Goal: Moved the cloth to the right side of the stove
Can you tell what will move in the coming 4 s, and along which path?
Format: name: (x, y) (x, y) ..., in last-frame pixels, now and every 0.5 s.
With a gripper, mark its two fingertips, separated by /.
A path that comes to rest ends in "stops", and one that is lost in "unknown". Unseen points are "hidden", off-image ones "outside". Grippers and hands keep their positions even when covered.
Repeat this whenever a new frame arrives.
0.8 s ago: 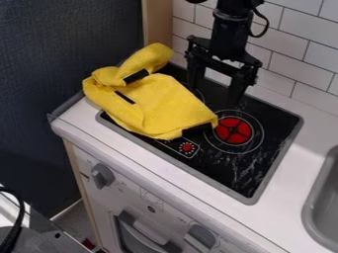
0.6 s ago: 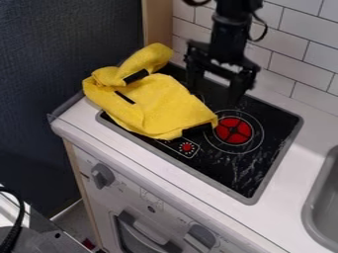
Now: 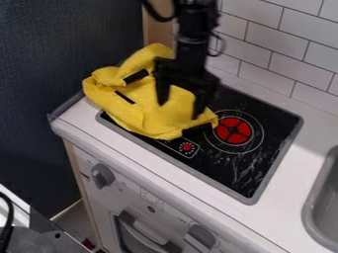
yellow cloth: (147, 98) (147, 98) (152, 97) (174, 104) (208, 115) (239, 131) (245, 151) (248, 155) (251, 159)
robot gripper: (162, 105)/(195, 119) (146, 116)/(178, 128) (154, 117)/(187, 127) (178, 125)/(213, 134) (213, 138)/(250, 146) (245, 157)/(285, 165) (246, 172)/(289, 186) (252, 163)/(296, 181) (239, 134)/(285, 154)

